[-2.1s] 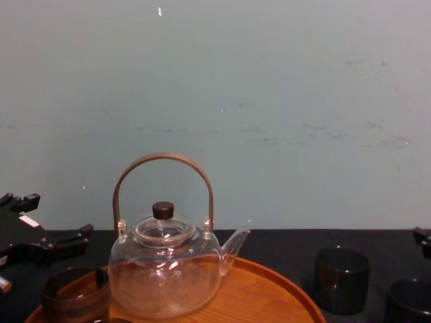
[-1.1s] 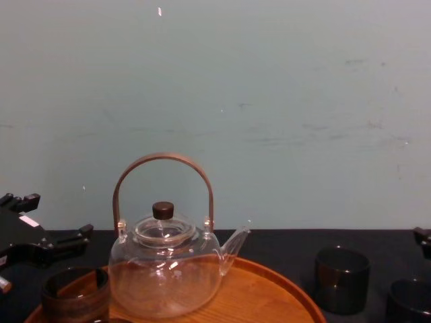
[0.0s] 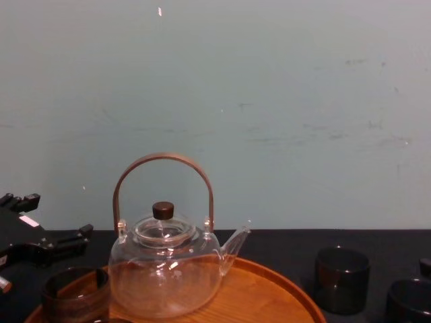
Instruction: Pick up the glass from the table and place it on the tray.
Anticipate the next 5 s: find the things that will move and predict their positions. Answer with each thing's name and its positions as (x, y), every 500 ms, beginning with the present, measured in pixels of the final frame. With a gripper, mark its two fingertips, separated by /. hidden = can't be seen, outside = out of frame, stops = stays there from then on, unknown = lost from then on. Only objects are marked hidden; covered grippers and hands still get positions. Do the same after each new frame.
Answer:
smoky glass cup: (416, 314) (416, 314) (416, 314) (416, 314) (416, 314) (415, 313) (414, 311) (413, 310) (412, 309) (410, 301) (408, 293)
right gripper: (424, 266)/(430, 238) (423, 287)/(430, 257) (422, 308)/(430, 277) (417, 315)/(430, 283) (408, 319)/(430, 288) (398, 322)/(430, 292) (392, 320)/(429, 293) (385, 318)/(428, 294) (385, 318)/(428, 293) (383, 310)/(425, 285) (381, 302)/(422, 277)

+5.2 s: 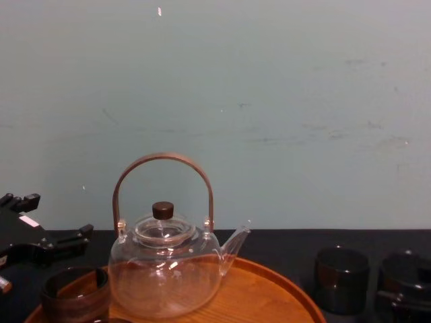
smoky glass cup: (407, 289) (370, 287) (327, 299) (289, 307) (259, 316) (237, 321) (219, 322) (207, 322) stops
right gripper: (380, 299)/(421, 274) (338, 297)/(379, 269) (295, 314)/(336, 280) (257, 322)/(298, 288) (225, 322)/(268, 296) (203, 322)/(246, 304) (186, 322)/(229, 311) (173, 322)/(216, 320) (170, 322)/(213, 322) (168, 322)/(216, 322) (185, 319)/(232, 291)

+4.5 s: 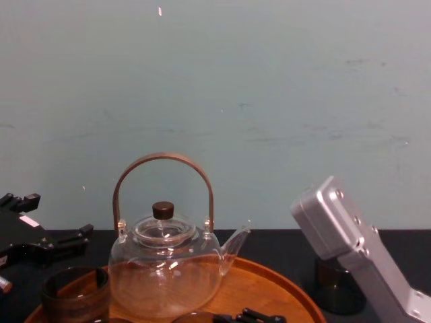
right gripper: (168, 322)/(216, 322) (185, 319)/(232, 291) (202, 311)/(247, 259) (240, 282)/(285, 234) (331, 272)/(378, 235) (354, 272)/(401, 240) (357, 274)/(403, 245) (360, 275)/(405, 250) (346, 278)/(390, 253) (340, 278)/(383, 253) (332, 275)/(372, 250)

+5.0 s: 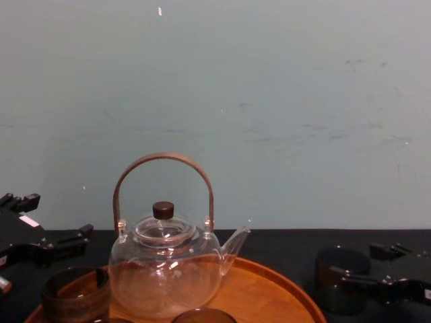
smoky glass cup: (342, 280) (342, 280) (342, 280) (342, 280) (342, 280) (344, 276) (348, 265) (327, 257) (307, 250) (276, 259) (263, 266)
right gripper: (332, 275)/(372, 250) (324, 273)/(362, 250) (324, 273)/(361, 250) (324, 273)/(360, 251) (324, 273)/(360, 251) (326, 269)/(362, 247) (330, 258)/(366, 236) (310, 251)/(346, 226) (291, 244)/(327, 216) (260, 254)/(295, 224) (246, 263)/(280, 231)

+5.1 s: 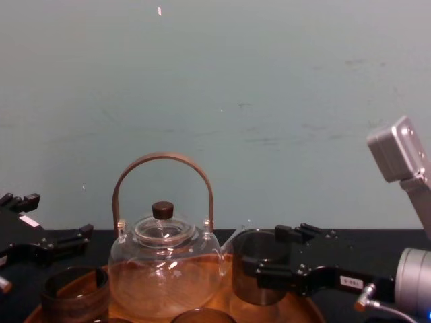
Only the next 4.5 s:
smoky glass cup: (261, 267) (261, 276) (261, 286) (262, 292) stops
right gripper: (244, 265)/(278, 233) (244, 274)/(278, 241) (245, 284)/(278, 251) (246, 288)/(279, 255) (246, 289)/(280, 254) (255, 269)/(290, 233) (278, 235)/(316, 203) (327, 224)/(369, 195) (380, 232)/(425, 205) (391, 240)/(430, 212)

